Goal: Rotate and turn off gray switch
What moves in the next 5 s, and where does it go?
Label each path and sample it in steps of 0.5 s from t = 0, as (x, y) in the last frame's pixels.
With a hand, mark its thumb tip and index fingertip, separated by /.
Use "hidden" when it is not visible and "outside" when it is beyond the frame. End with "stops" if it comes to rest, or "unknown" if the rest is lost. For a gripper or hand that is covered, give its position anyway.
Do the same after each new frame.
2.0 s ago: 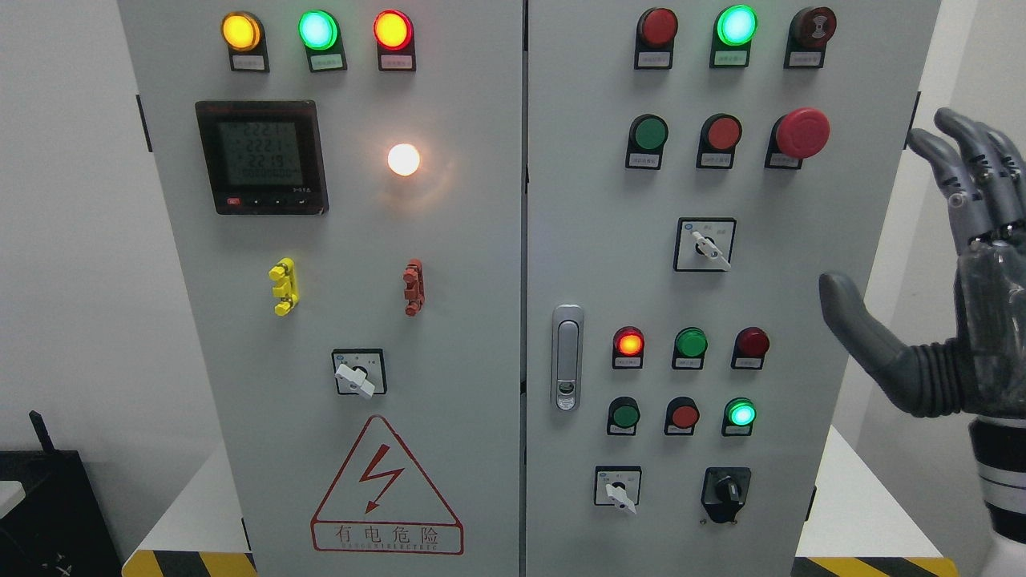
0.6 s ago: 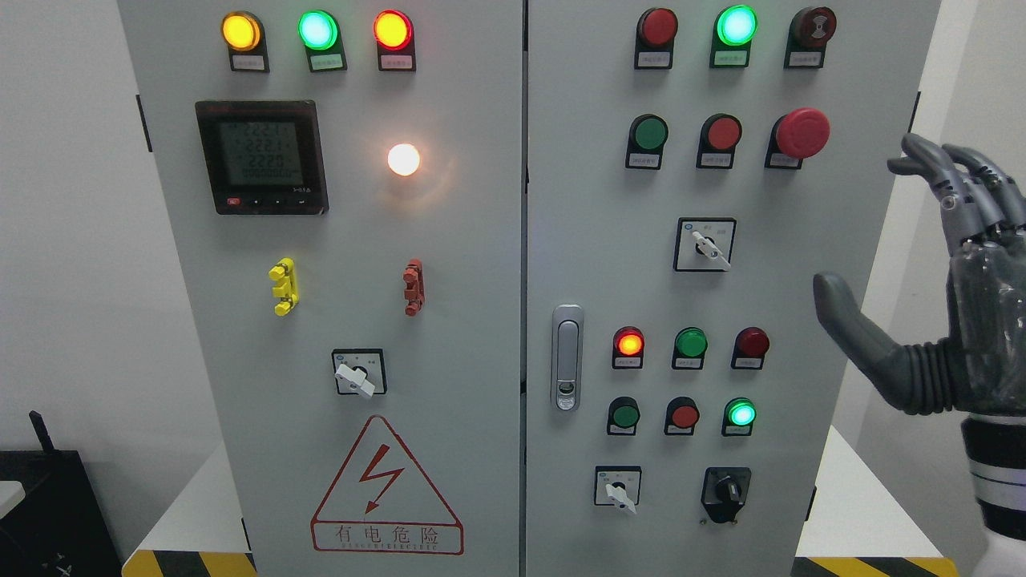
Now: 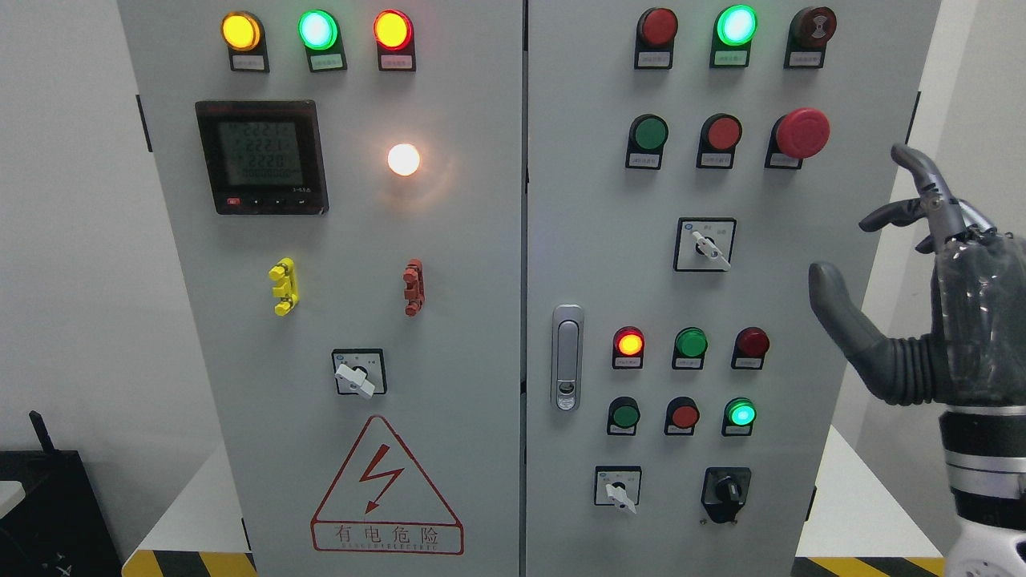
five-fingered robot hand: (819, 268)/(896, 151) (790, 276)/(839, 208) (743, 293)/(791, 247) (711, 295)/(759, 259) (701, 282)/(751, 255) (695, 274)/(744, 256) (695, 268)/(742, 254) (695, 262)/(742, 251) (695, 256)/(741, 249) stops

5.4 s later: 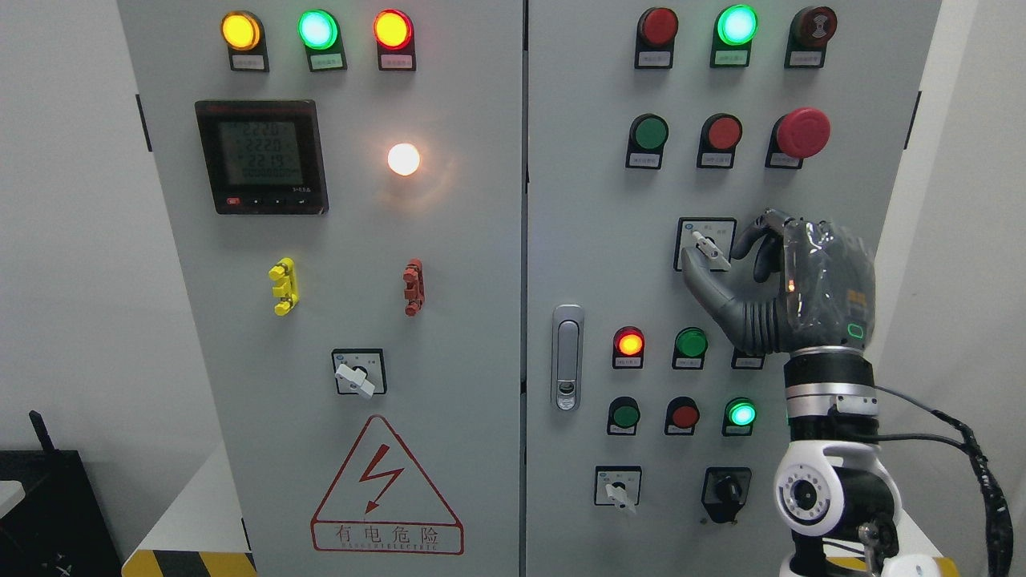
five-fingered robot hand: (688, 250)/(734, 255) (689, 247)/(732, 255) (690, 245)/(730, 255) (691, 243)/(729, 256) (693, 240)/(728, 256) (689, 240)/(723, 259) (686, 239)/(718, 262) (685, 236)/(714, 264) (684, 235)/(713, 264) (683, 239)/(718, 265) (699, 259)/(736, 274)

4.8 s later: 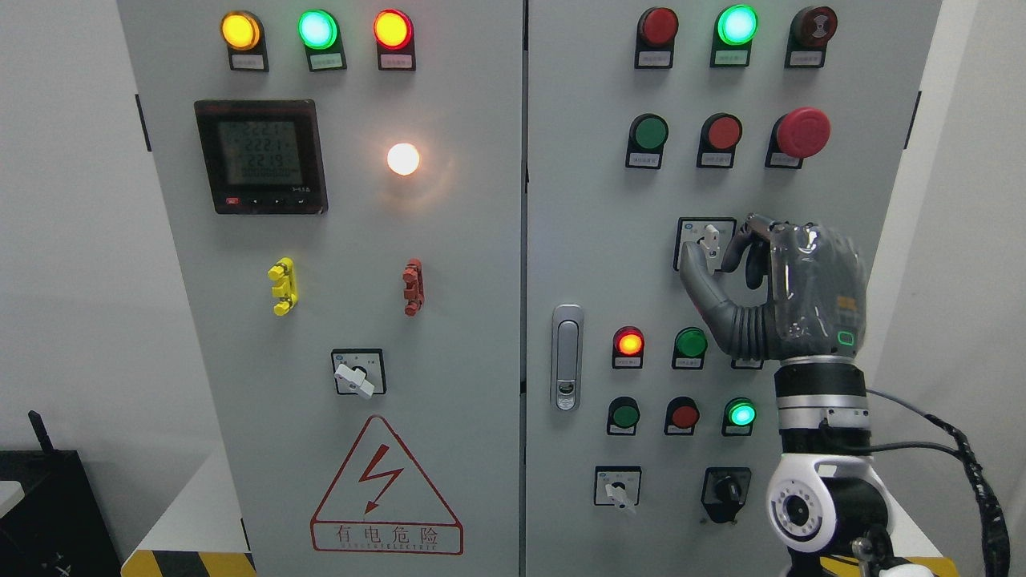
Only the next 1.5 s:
five-fingered robot hand: (688, 245)/(725, 266) (720, 284)/(755, 288) (718, 359)/(761, 288) (717, 420)/(766, 287)

